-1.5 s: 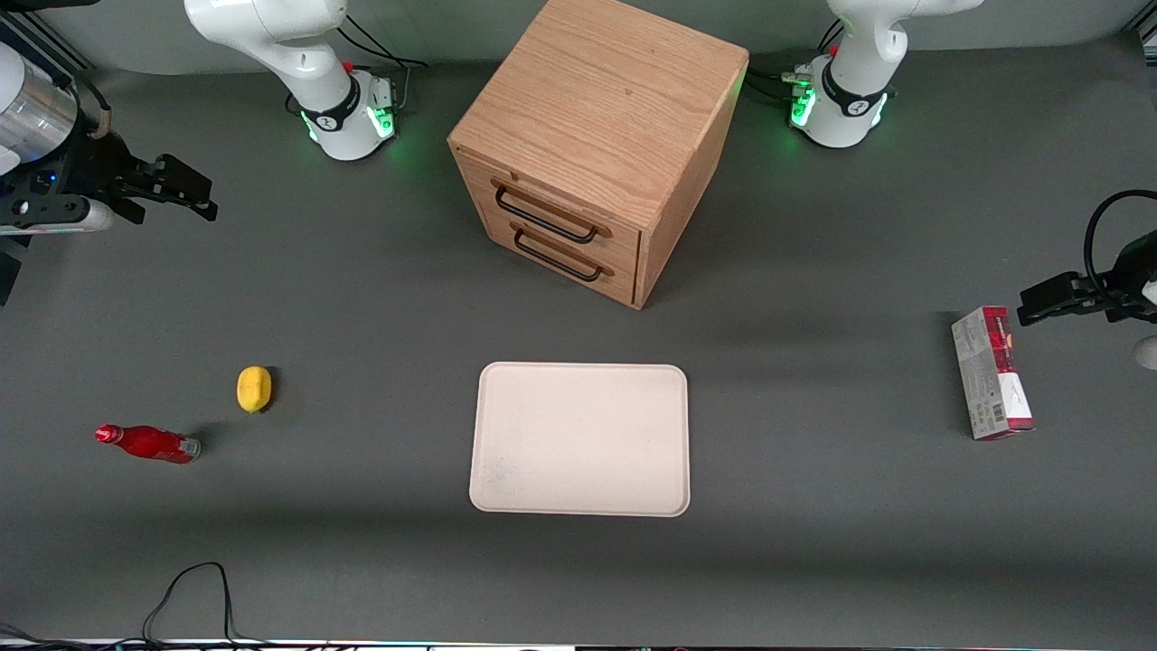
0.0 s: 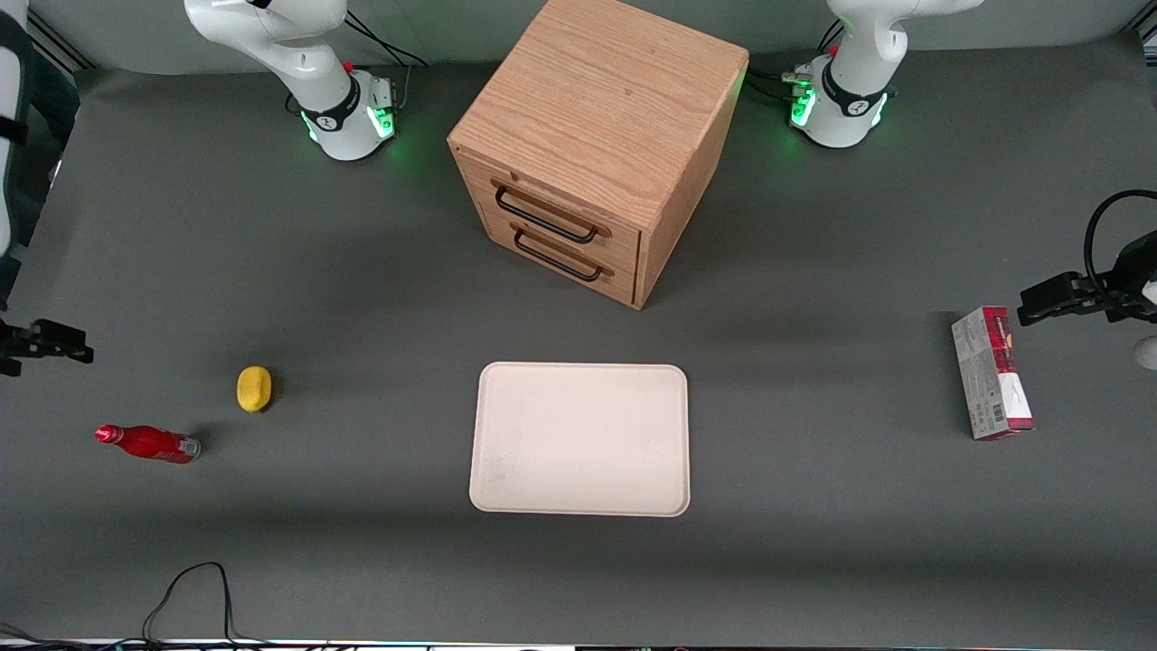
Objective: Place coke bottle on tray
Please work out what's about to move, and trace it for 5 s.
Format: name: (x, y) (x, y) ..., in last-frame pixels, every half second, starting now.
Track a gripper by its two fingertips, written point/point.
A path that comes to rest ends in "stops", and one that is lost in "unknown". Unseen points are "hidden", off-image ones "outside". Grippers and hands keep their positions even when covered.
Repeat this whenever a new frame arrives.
red coke bottle: (150, 443) (150, 443) (150, 443) (147, 441) (142, 437) (144, 432) (231, 410) (318, 388) (399, 399) (473, 448) (490, 471)
left gripper: (90, 358)/(83, 338) (121, 397)/(115, 377) (144, 424)/(138, 404) (143, 430)/(136, 411) (129, 430)/(121, 413) (122, 429)/(114, 412) (212, 404)/(208, 383) (301, 380)/(302, 354) (388, 395)/(393, 364) (472, 456)/(480, 419) (493, 478)/(501, 441)

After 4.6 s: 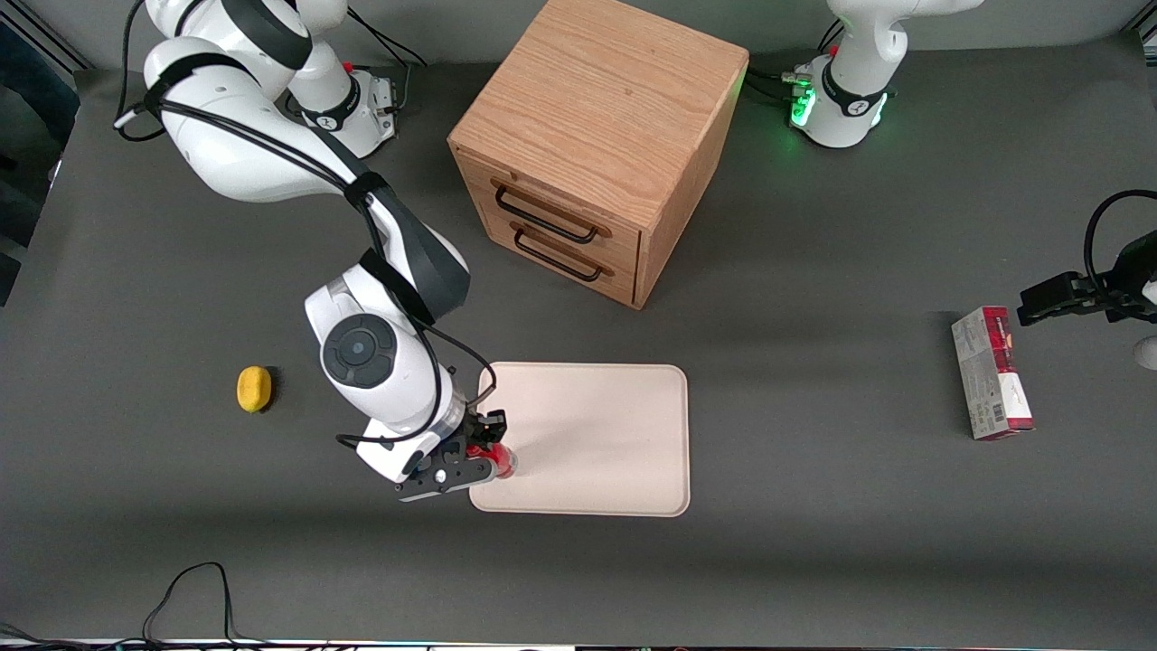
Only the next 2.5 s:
left gripper: (492, 470)/(501, 432) (493, 480)/(501, 444) (499, 486)/(506, 450) (394, 415)/(398, 385) (289, 344)/(289, 319) (224, 300)/(222, 278)

